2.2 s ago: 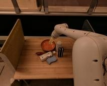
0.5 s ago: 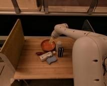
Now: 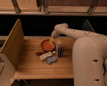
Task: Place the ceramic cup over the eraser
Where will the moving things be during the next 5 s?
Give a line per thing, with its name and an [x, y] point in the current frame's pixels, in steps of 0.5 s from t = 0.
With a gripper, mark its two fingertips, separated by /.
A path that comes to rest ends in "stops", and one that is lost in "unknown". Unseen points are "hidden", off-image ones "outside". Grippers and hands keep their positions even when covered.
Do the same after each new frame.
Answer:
robot's right gripper: [49, 42]/[52, 34] [53, 39]/[59, 32] [59, 40]/[67, 34] [59, 41]/[67, 35] [56, 42]/[64, 36] [54, 43]/[61, 38] [54, 45]/[60, 39] [54, 45]/[61, 40] [55, 47]/[62, 41] [57, 47]/[61, 44] [58, 45]/[58, 44]

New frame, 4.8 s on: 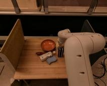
white ceramic cup: [59, 47] [60, 43] [61, 39] [61, 37] [56, 41] [60, 44] [64, 44] [62, 45] [60, 46] [58, 48] [58, 51]
robot's right gripper: [57, 46]/[59, 44] [58, 42]/[59, 42] [60, 39]/[61, 39] [62, 35]/[62, 34] [56, 41]/[57, 40] [61, 43]/[62, 42] [64, 42]/[65, 41] [63, 43]/[63, 43] [62, 44]/[62, 43] [59, 47]/[59, 46] [58, 50]/[59, 49]

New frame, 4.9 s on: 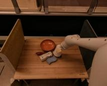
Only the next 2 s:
robot's right gripper: [58, 49]/[59, 49] [59, 51]/[59, 50] [59, 51]/[60, 50] [58, 52]/[61, 49] [56, 54]/[63, 47]

